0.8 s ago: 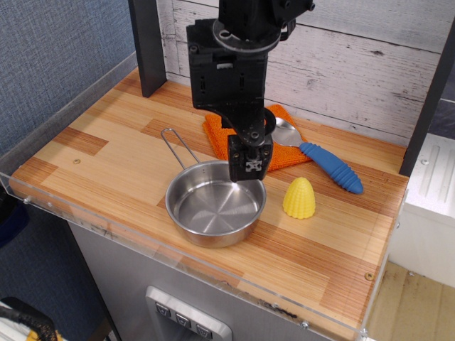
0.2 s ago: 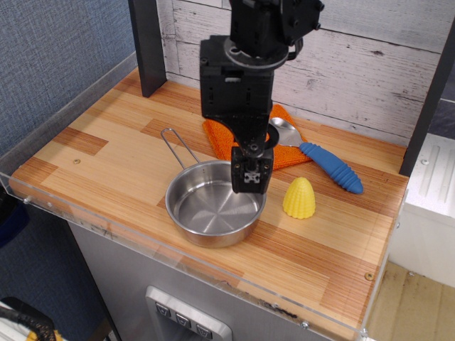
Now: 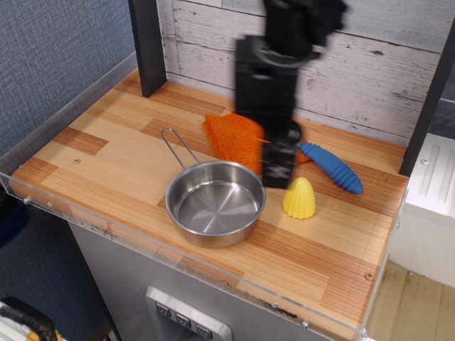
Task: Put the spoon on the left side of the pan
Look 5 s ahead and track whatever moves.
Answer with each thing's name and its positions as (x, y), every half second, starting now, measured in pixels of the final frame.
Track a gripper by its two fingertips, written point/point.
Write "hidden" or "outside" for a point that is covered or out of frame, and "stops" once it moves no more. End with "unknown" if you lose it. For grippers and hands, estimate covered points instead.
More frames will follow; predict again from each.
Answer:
spoon with blue handle: (316, 154) (316, 154) (316, 154) (316, 154) (317, 154) (318, 157) (324, 158) (306, 123) (255, 89) (168, 85) (114, 116)
black robot gripper: (275, 187)/(279, 155) (308, 189)/(320, 157) (311, 174)/(329, 142) (313, 172)/(337, 143) (316, 177)/(343, 153) (322, 181)/(342, 162) (330, 180)/(346, 163) (310, 146)/(327, 127) (261, 114)/(279, 92) (177, 110)/(196, 87) (120, 139)/(140, 117)

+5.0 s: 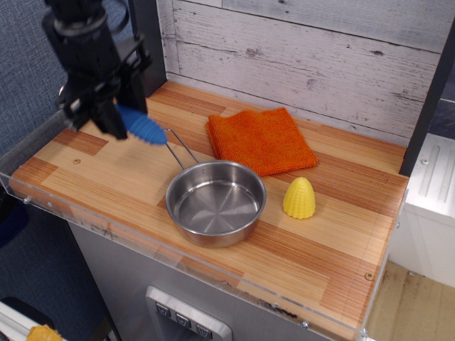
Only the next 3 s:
spoon with blue handle: (114, 116) (110, 143) (118, 159) (123, 166) stops
black robot gripper: (120, 139)/(140, 117) (117, 166)/(135, 145) (126, 181)/(142, 162) (129, 193)/(149, 167) (129, 199)/(156, 166) (130, 163)/(159, 129) (136, 107)/(171, 71)

